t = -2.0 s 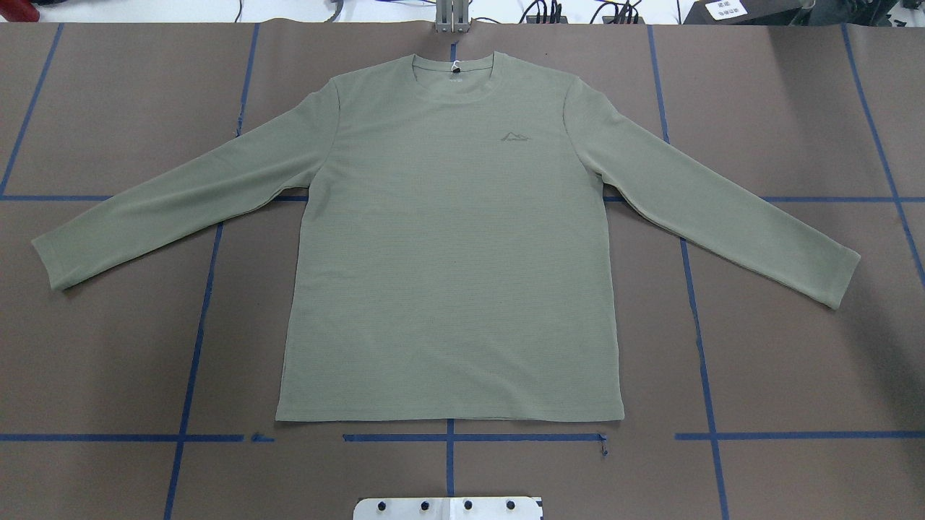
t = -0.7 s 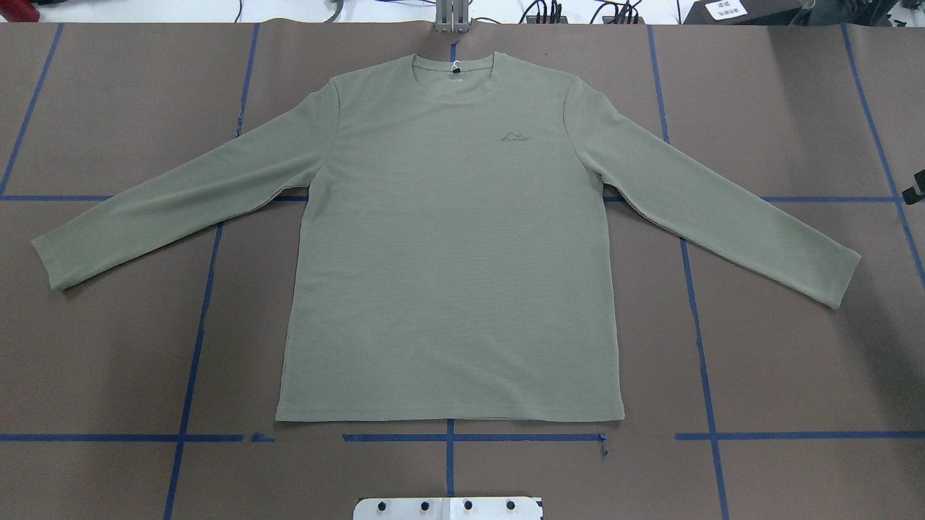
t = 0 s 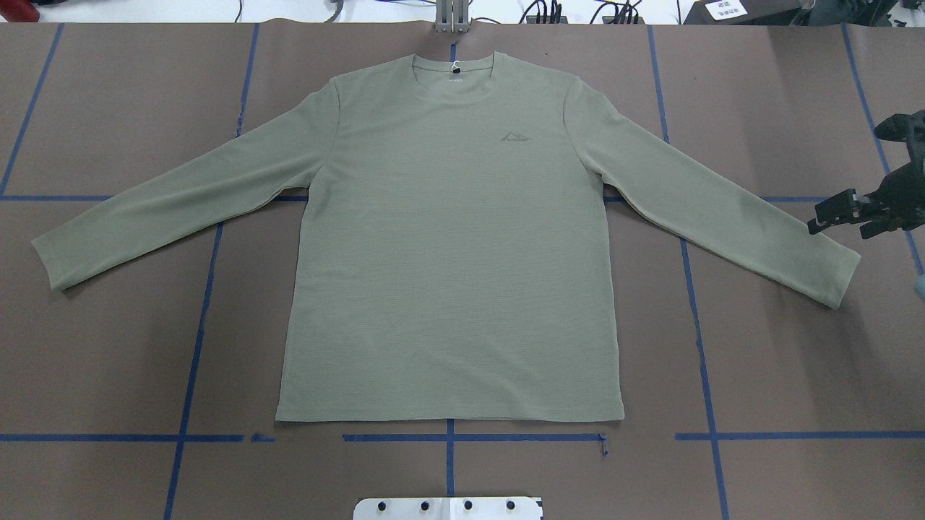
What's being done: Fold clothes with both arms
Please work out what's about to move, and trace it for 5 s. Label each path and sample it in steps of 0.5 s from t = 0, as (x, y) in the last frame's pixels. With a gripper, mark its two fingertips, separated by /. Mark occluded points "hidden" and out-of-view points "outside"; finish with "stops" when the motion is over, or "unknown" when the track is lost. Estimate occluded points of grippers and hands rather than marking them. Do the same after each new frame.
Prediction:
olive green long-sleeve shirt: (449, 234) (449, 234) (449, 234) (449, 234) (449, 234) (449, 234) (447, 234) (433, 234) (417, 236) stops
robot's right gripper: (813, 229)/(862, 233) (800, 257)/(844, 263) (817, 251)/(850, 254) (836, 256)/(868, 258) (837, 257)/(867, 258) (846, 256)/(849, 257) (829, 231)/(831, 231) (682, 180)/(683, 181) (472, 164)/(474, 165) (347, 182)/(348, 183) (319, 180)/(328, 186)

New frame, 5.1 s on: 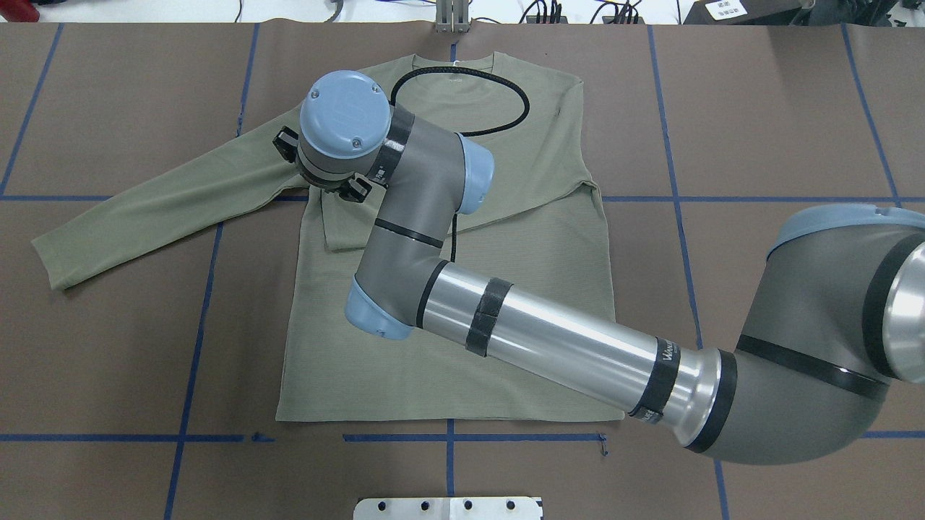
olive green long-sleeve shirt: (410, 238) (410, 238) (410, 238) (410, 238) (410, 238) (410, 238) (411, 238) (419, 238) (436, 240) (448, 242) (450, 244)
robot's left gripper: outside outside outside/(17, 229) outside/(36, 240) (26, 241)/(54, 245) (32, 244)/(54, 247) (55, 252)/(55, 252) (111, 214)/(111, 213) (285, 168)/(286, 167) (486, 163)/(486, 162) (583, 193)/(584, 192)
robot's right gripper: (309, 172)/(329, 186) (340, 165)/(387, 198) (464, 171)/(509, 204) (527, 180)/(572, 211) (541, 182)/(586, 214) (545, 182)/(590, 215) (547, 178)/(592, 211) (558, 178)/(605, 210) (648, 174)/(695, 205) (755, 175)/(803, 203) (772, 180)/(821, 206)

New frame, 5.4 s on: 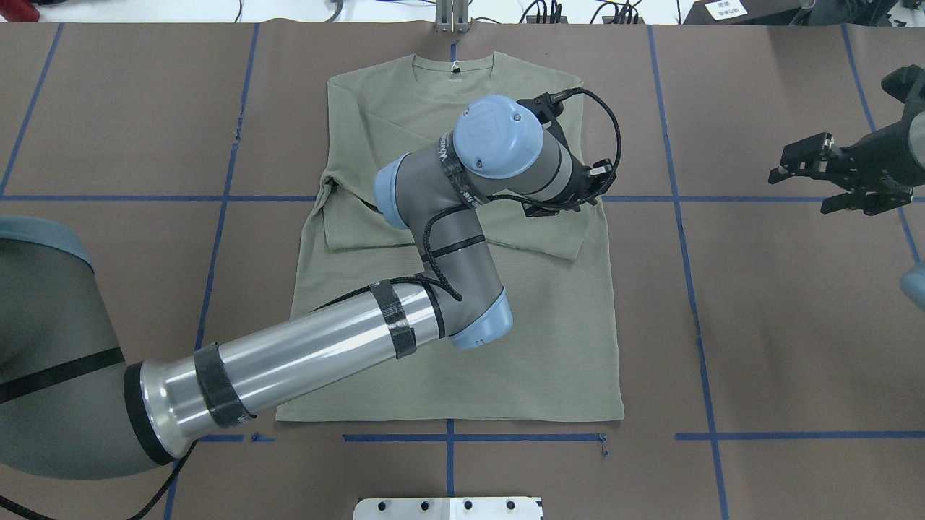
robot's left gripper: (583, 201)/(593, 197) (540, 210)/(588, 182) (441, 228)/(486, 201) (386, 233)/(429, 208) (376, 236)/(419, 212) (376, 236)/(419, 211) (376, 232)/(419, 207) (377, 232)/(419, 206) (370, 259)/(412, 231) (341, 335)/(387, 310) (302, 366)/(351, 343)
robot's right gripper: (771, 178)/(820, 205) (729, 182)/(777, 210) (611, 271)/(659, 301) (571, 355)/(618, 386) (579, 373)/(619, 401) (592, 379)/(627, 408) (593, 391)/(628, 419) (605, 402)/(614, 410) (606, 402)/(608, 404) stops

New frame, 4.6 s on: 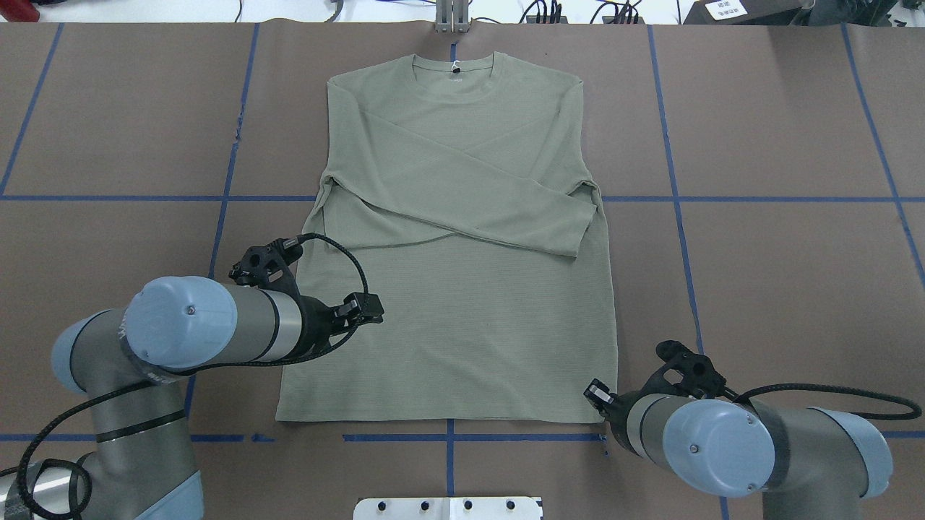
olive green long-sleeve shirt: (452, 246) (452, 246) (452, 246) (452, 246) (452, 246) (454, 248) (456, 256) (457, 278) (459, 236) (456, 203) (454, 192)
robot's left gripper: (334, 340)/(381, 315) (299, 370)/(347, 347) (276, 389)/(325, 367) (267, 407)/(313, 386) (275, 413)/(308, 398) (292, 408)/(294, 408) (297, 430)/(299, 429) (285, 449)/(287, 448) (307, 335)/(309, 334) (298, 202)/(300, 201) (302, 152)/(304, 151)
robot's right gripper: (605, 409)/(607, 410) (605, 403)/(606, 405) (604, 403)/(605, 404) (604, 403)/(605, 405) (604, 403)/(606, 404) (601, 403)/(603, 404) (628, 422)/(630, 423) (645, 427)/(647, 429) (639, 304)/(640, 305) (620, 192)/(621, 193) (598, 137)/(600, 138)

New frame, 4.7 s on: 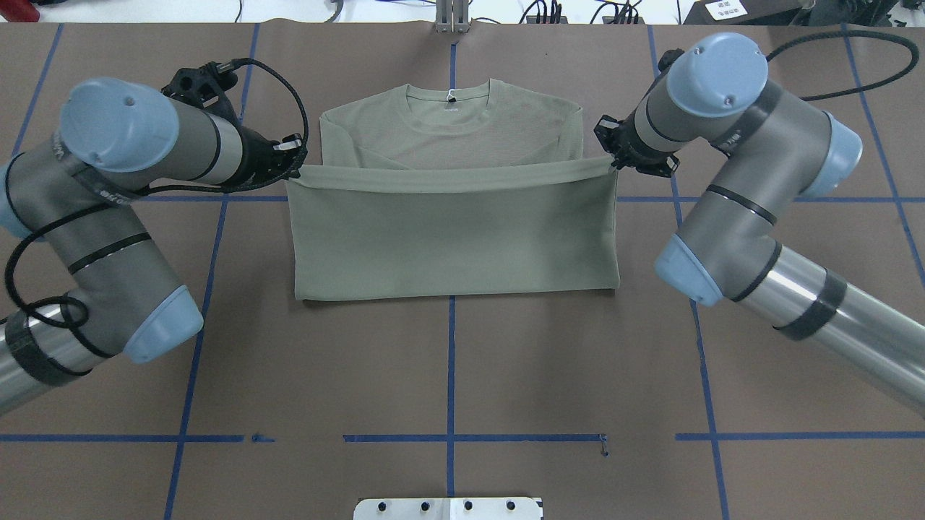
olive green long-sleeve shirt: (454, 195) (454, 190) (454, 186) (454, 182) (454, 182) (454, 182) (454, 182) (474, 207) (493, 232) (527, 299) (542, 332)
robot's left gripper: (295, 173)/(297, 173) (305, 144)/(307, 143) (310, 134)/(312, 133) (305, 122)/(309, 120) (276, 112)/(302, 96) (280, 117)/(306, 101) (282, 117)/(308, 102) (284, 116)/(310, 101) (300, 128)/(327, 111) (316, 164)/(345, 144) (323, 240)/(356, 214)
robot's right gripper: (615, 162)/(617, 163) (591, 132)/(593, 133) (598, 131)/(600, 132) (588, 125)/(602, 132) (583, 146)/(626, 169) (580, 224)/(620, 250) (585, 239)/(612, 259) (603, 254)/(605, 255) (616, 325)/(618, 325) (626, 495)/(627, 496) (601, 472)/(642, 500)

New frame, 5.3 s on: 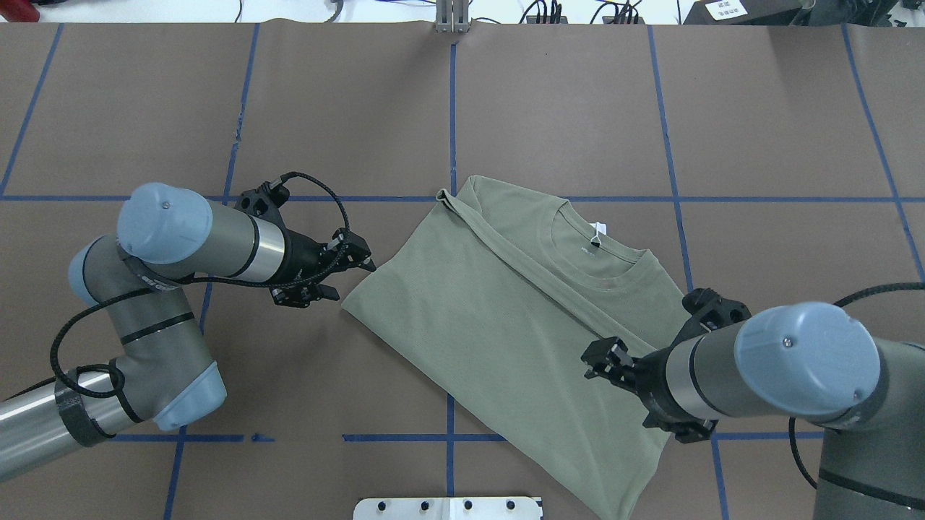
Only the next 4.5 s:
olive green long-sleeve shirt: (542, 332) (542, 332) (542, 332) (542, 332) (535, 325) (513, 302) (472, 239) (457, 217) stops
robot's left gripper: (339, 289)/(372, 263) (345, 308)/(378, 282) (345, 312)/(377, 288) (346, 313)/(373, 293) (353, 303)/(358, 299) (339, 234)/(341, 233) (365, 92)/(367, 91) (365, 66)/(366, 65) (356, 85)/(375, 73) (330, 116)/(355, 101)
robot's right gripper: (591, 381)/(643, 424) (597, 335)/(647, 381) (599, 333)/(648, 379) (599, 333)/(649, 379) (600, 333)/(649, 378) (599, 332)/(649, 378) (604, 327)/(652, 372) (590, 313)/(637, 358) (532, 299)/(580, 338) (509, 316)/(568, 324)

